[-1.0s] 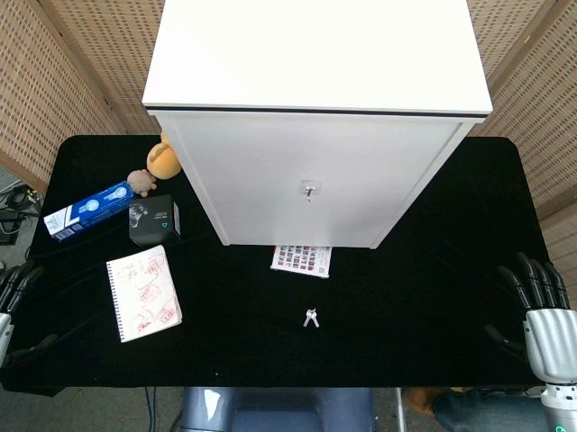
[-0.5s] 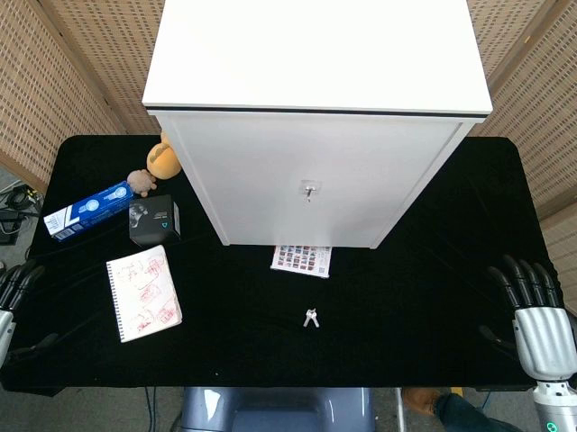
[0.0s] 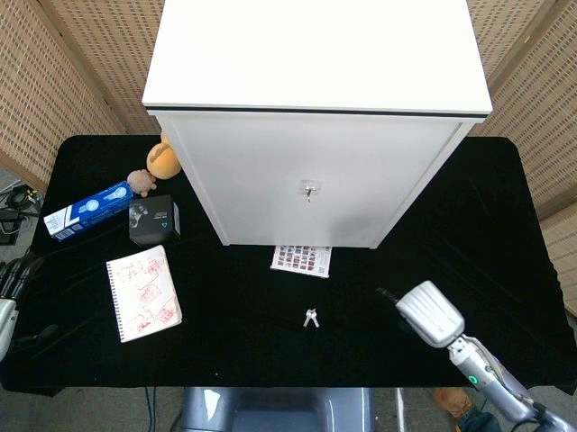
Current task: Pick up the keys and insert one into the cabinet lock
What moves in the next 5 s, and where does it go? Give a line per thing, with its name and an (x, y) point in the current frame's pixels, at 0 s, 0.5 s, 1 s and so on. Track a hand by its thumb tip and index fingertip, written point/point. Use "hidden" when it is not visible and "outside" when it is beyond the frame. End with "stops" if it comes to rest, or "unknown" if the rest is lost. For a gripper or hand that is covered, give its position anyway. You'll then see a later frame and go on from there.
right robot hand: (400, 323)/(379, 290) (326, 312)/(315, 298) (312, 315)/(305, 306) (310, 316)/(304, 308) (312, 316)/(307, 309) (313, 315)/(309, 308) (314, 314)/(309, 308) (313, 312)/(308, 306) (307, 307)/(300, 301) (309, 288)/(302, 281) (311, 252)/(304, 244)

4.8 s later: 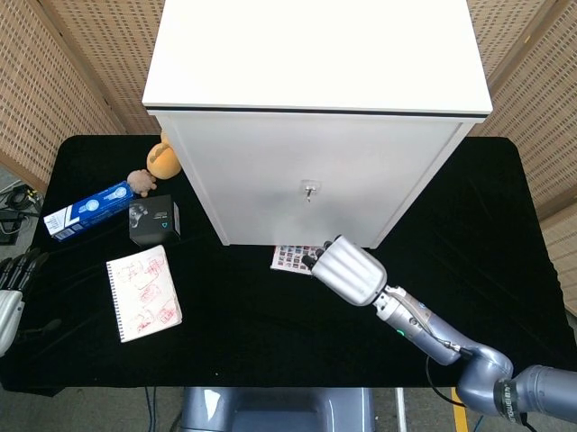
silver keys on ring: hidden (316, 216) hidden hidden hidden hidden hidden hidden hidden hidden (307, 203)
right robot hand: (311, 268)/(304, 260) (310, 228)/(304, 219) (302, 210)/(296, 201) (295, 209)/(288, 201) (297, 206)/(290, 198) (301, 205)/(295, 197) (305, 205)/(300, 198) (307, 205)/(300, 197) (308, 207)/(299, 195) (366, 228)/(357, 204) (462, 261)/(453, 220)

